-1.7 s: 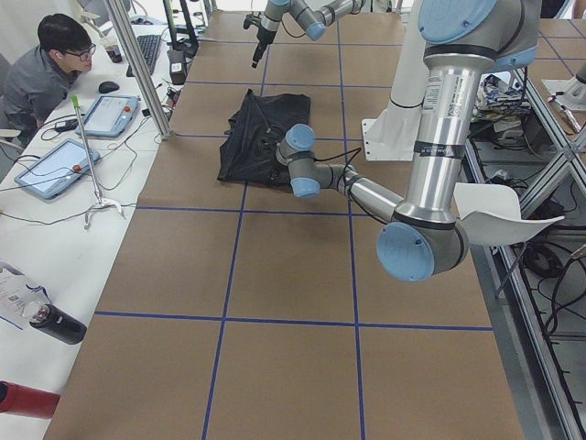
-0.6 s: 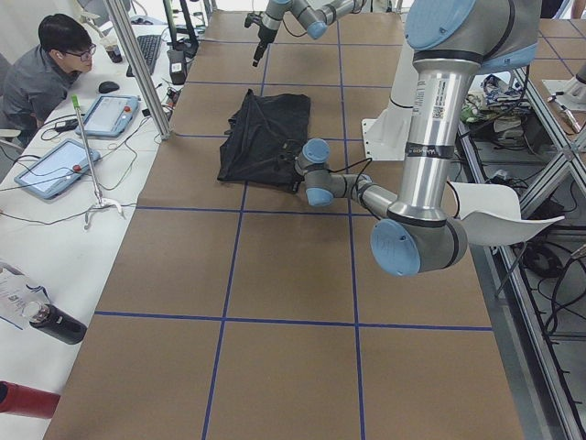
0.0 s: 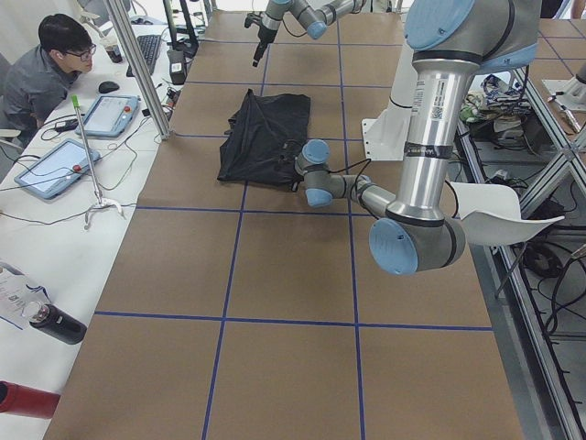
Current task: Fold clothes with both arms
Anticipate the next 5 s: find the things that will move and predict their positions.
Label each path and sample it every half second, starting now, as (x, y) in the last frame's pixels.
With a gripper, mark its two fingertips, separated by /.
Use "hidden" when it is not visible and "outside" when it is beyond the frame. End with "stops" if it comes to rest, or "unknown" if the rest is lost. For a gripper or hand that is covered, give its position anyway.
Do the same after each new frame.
black garment: (264, 139) (262, 143) (257, 149) (249, 161) (241, 172) stops
robot's left gripper: (291, 186)/(294, 177) (293, 179)/(293, 178) (259, 195)/(259, 195) (202, 221)/(203, 220) (183, 224)/(188, 219) (179, 230)/(198, 214) (183, 231)/(202, 215) stops
robot's right gripper: (254, 66)/(259, 57) (254, 66)/(259, 57) (255, 66)/(260, 58) (256, 67)/(261, 59) (258, 71)/(262, 62) (251, 86)/(257, 78) (243, 110)/(251, 102) (247, 125)/(254, 119) (250, 134)/(255, 128) (252, 137)/(257, 132) (253, 138)/(257, 134)

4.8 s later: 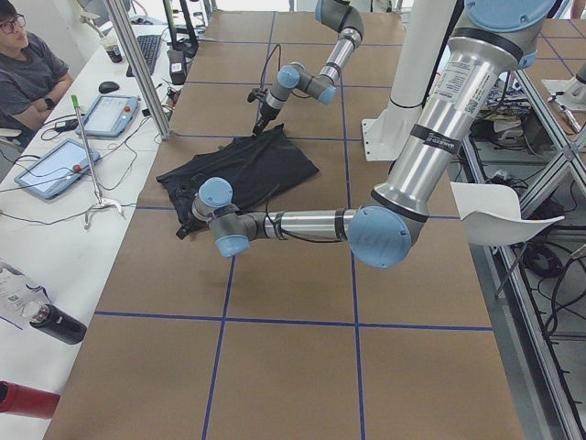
black garment: (241, 172) (243, 170) (246, 168) (250, 165) (263, 158) (270, 155) stops
robot's right gripper: (253, 138)/(257, 133) (254, 138)/(257, 135) (256, 136)/(256, 136) (272, 123)/(272, 123) (298, 120)/(298, 120) (304, 122)/(304, 122) (298, 116)/(300, 114) (294, 107)/(298, 97) (300, 111)/(297, 97) (307, 118)/(300, 105) (318, 129)/(310, 114)

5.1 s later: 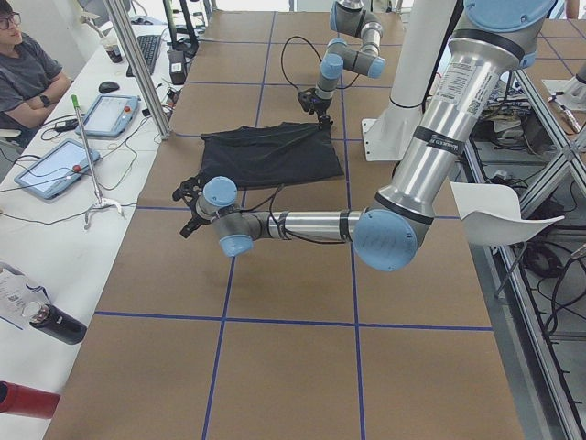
robot's right gripper: (319, 130)/(311, 115) (316, 131)/(310, 120) (314, 128)/(309, 120) (314, 126)/(310, 118) (313, 125)/(311, 120) (312, 122)/(312, 122) (314, 116)/(314, 116) (316, 109)/(316, 109) (318, 112)/(315, 105) (296, 113)/(292, 97) (285, 120)/(280, 104)

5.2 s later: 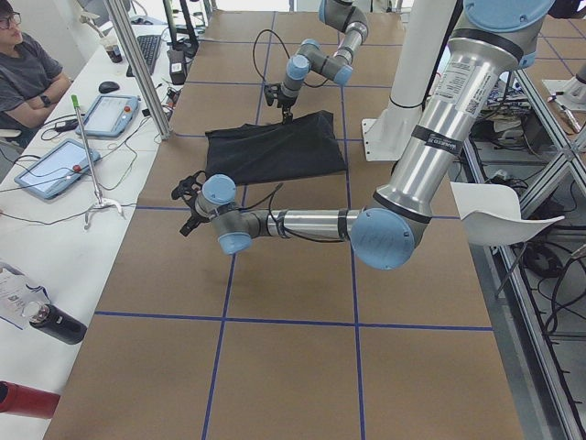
robot's right gripper: (283, 124)/(279, 108) (282, 126)/(277, 110) (282, 123)/(277, 108) (276, 112)/(271, 97) (272, 106)/(267, 90) (266, 112)/(262, 95) (261, 125)/(259, 108) (264, 129)/(261, 111) (263, 128)/(260, 111) (258, 124)/(256, 107) (253, 115)/(250, 98)

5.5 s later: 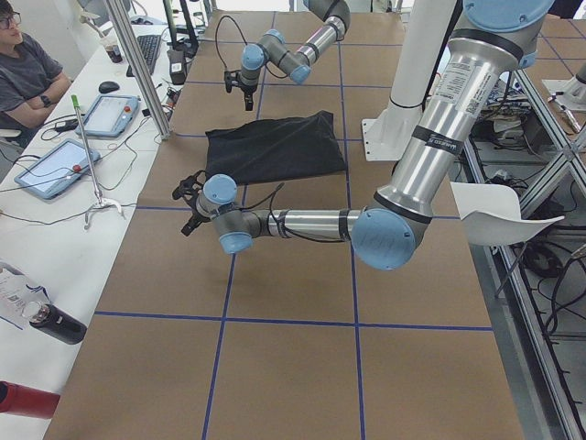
robot's left gripper: (188, 230)/(206, 212) (188, 229)/(205, 211) (189, 230)/(206, 212) (189, 231)/(206, 212) (189, 231)/(206, 213) (190, 231)/(206, 212) (197, 210)/(212, 190) (240, 187)/(252, 167) (291, 172)/(298, 150) (327, 165)/(328, 145) (332, 171)/(330, 152)
robot's right gripper: (247, 109)/(245, 92) (237, 116)/(237, 99) (235, 129)/(235, 112) (239, 134)/(239, 117) (232, 126)/(232, 108) (222, 111)/(222, 93) (227, 105)/(227, 89) (249, 92)/(248, 79) (273, 81)/(270, 70) (279, 81)/(276, 70) (279, 82)/(276, 70)

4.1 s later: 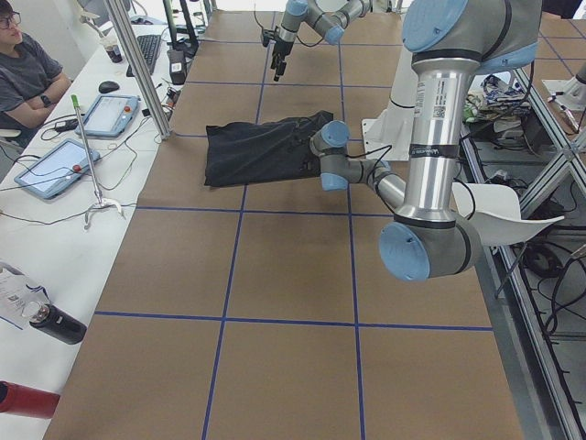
robot's left gripper: (301, 168)/(306, 147) (330, 167)/(329, 147) (332, 171)/(330, 153) (332, 169)/(331, 156) (334, 170)/(333, 157) (337, 171)/(336, 159) (338, 171)/(337, 161) (337, 167)/(337, 167) stops
robot's right gripper: (275, 80)/(272, 69) (279, 81)/(276, 70) (279, 82)/(276, 70) (279, 82)/(276, 71) (280, 83)/(276, 71) (280, 83)/(277, 72) (280, 83)/(277, 72) (280, 83)/(277, 72) (289, 91)/(287, 81) (304, 109)/(309, 101) (314, 118)/(320, 111)

